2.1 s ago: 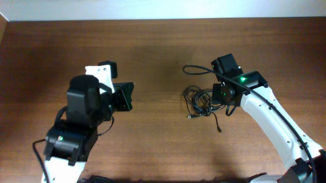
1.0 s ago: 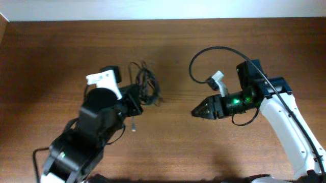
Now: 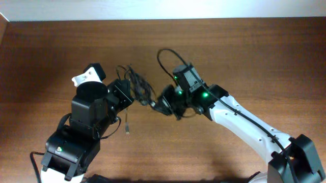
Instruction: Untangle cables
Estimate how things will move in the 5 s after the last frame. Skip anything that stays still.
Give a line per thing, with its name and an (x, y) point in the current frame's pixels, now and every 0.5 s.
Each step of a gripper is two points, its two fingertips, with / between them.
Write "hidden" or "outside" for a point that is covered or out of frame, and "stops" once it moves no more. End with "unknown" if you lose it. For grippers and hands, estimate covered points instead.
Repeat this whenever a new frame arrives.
tangled black cables: (138, 88) (145, 91) (152, 95) (167, 113) (182, 132) (175, 119) (167, 106) (159, 93) (154, 95) (149, 98) (141, 89)
robot's left gripper: (128, 81)/(128, 81) (126, 83)/(126, 83) (145, 86)/(145, 86) (144, 100)/(162, 100) (141, 103)/(164, 102) (154, 100)/(167, 108) (132, 96)/(133, 96) (152, 92)/(152, 92) (171, 98)/(171, 98) (149, 87)/(149, 87) (131, 87)/(131, 87)
robot's right gripper: (152, 106)/(152, 107) (185, 107)/(199, 116) (169, 92)/(184, 97) (208, 118)/(224, 121) (180, 130)/(180, 130) (175, 105)/(175, 105) (178, 111)/(178, 111) (162, 109)/(170, 108) (185, 110)/(191, 112) (151, 104)/(151, 104) (176, 106)/(176, 106)

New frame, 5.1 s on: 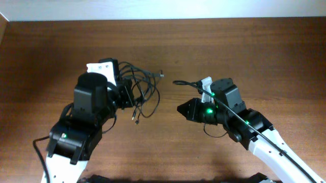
tangled black cables: (140, 87) (142, 93) (145, 98) (151, 109) (154, 115) (155, 115) (155, 116) (156, 117) (164, 115) (174, 119) (179, 121)
robot's left gripper: (130, 82)/(130, 82) (131, 93)/(131, 93) (137, 93)/(137, 93) (146, 95)/(146, 95) (151, 105)/(151, 105) (152, 104)/(152, 104) (152, 107)/(152, 107) (153, 108)/(153, 108) (150, 99)/(161, 106) (144, 104)/(165, 106) (150, 116)/(165, 115)
robot's right gripper: (178, 108)/(178, 108) (184, 104)/(184, 104) (174, 113)/(184, 112) (168, 118)/(183, 118) (179, 112)/(182, 112) (176, 121)/(188, 120) (170, 121)/(181, 117) (165, 120)/(173, 115) (177, 113)/(177, 113) (197, 110)/(220, 116) (198, 112)/(221, 118)

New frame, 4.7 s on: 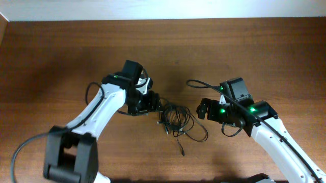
tangled black cables: (179, 121) (179, 121) (180, 122) (182, 117) (184, 105) (190, 100) (198, 100) (204, 96) (199, 88) (191, 85) (195, 88)
robot's left gripper: (149, 112)/(163, 109) (154, 117)/(169, 117) (164, 117)/(164, 117) (168, 109)/(168, 109) (171, 99)/(171, 99) (177, 96)/(177, 96) (187, 92)/(187, 92) (162, 85)/(162, 85) (189, 74)/(189, 74) (187, 71)/(187, 71) (173, 77)/(173, 77)
robot's right gripper: (198, 110)/(220, 116) (199, 114)/(222, 120) (199, 116)/(221, 123) (190, 120)/(205, 126) (190, 116)/(201, 124) (190, 112)/(200, 122) (200, 114)/(200, 114) (223, 103)/(223, 103) (211, 109)/(231, 118) (195, 96)/(208, 86) (199, 85)/(199, 85)

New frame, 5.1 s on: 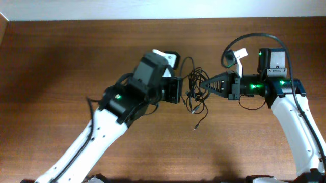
tangled black cables: (196, 88) (208, 84) (207, 88) (204, 84) (202, 80) (200, 79) (197, 82) (194, 85) (190, 92) (185, 100) (185, 101)
robot's left gripper: (179, 82)/(179, 82) (160, 87)/(180, 73) (201, 94)/(211, 74) (204, 81)/(204, 80) (198, 78)/(199, 77) (198, 78)/(199, 76) (196, 78)/(199, 77) (196, 75)/(197, 75) (167, 88)/(187, 85) (163, 122)/(168, 112) (163, 115)/(169, 107)
robot's right gripper: (201, 84)/(201, 84) (220, 66)/(220, 66) (217, 70)/(217, 70) (223, 65)/(226, 73) (204, 85)/(212, 92) (203, 78)/(209, 85) (227, 78)/(235, 85) (203, 87)/(209, 89) (218, 91)/(226, 95) (223, 97)/(232, 102) (222, 98)/(233, 104)

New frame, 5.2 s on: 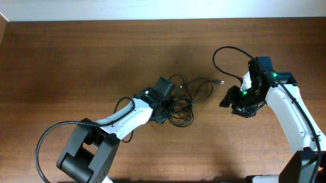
tangled black cables: (185, 102) (174, 97) (164, 106) (164, 99) (161, 97) (160, 97) (158, 97) (157, 96) (158, 95) (172, 90) (173, 86)
robot's left gripper: (167, 111)/(167, 111) (158, 96)/(158, 96) (144, 91)/(144, 91) (144, 76)/(144, 76) (151, 76)/(151, 76) (154, 74)/(154, 74) (148, 68)/(148, 68) (148, 68)/(148, 68) (143, 88)/(143, 88) (158, 90)/(178, 89) (142, 90)/(164, 87)
robot's right gripper: (221, 105)/(232, 111) (177, 111)/(185, 121) (181, 117)/(182, 118) (202, 110)/(208, 113) (178, 90)/(185, 90) (206, 95)/(206, 95) (167, 84)/(172, 87) (169, 84)/(174, 88) (159, 64)/(159, 64) (164, 70)/(164, 70) (169, 62)/(169, 62)

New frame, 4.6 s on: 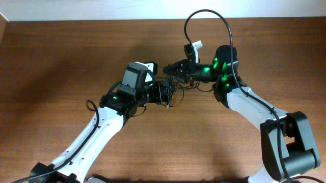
tangled black cables: (174, 89) (173, 85) (176, 83) (178, 83) (180, 83) (183, 83) (165, 76) (151, 71) (151, 74) (159, 76) (203, 68)
robot's left gripper: (154, 89)/(174, 88) (136, 87)/(157, 82) (152, 81)/(168, 77) (181, 95)/(189, 89) (157, 85)/(163, 71) (173, 86)/(179, 77) (164, 79)/(164, 79) (141, 56)/(141, 56) (146, 61)/(146, 61) (146, 63)/(146, 63) (130, 75)/(130, 75)
robot's right gripper: (164, 70)/(164, 70) (169, 62)/(169, 62) (169, 62)/(169, 62) (169, 59)/(169, 59) (174, 60)/(174, 60) (168, 63)/(168, 63) (205, 36)/(205, 37) (181, 66)/(186, 69) (171, 63)/(181, 63) (160, 82)/(166, 82) (261, 11)/(261, 11)

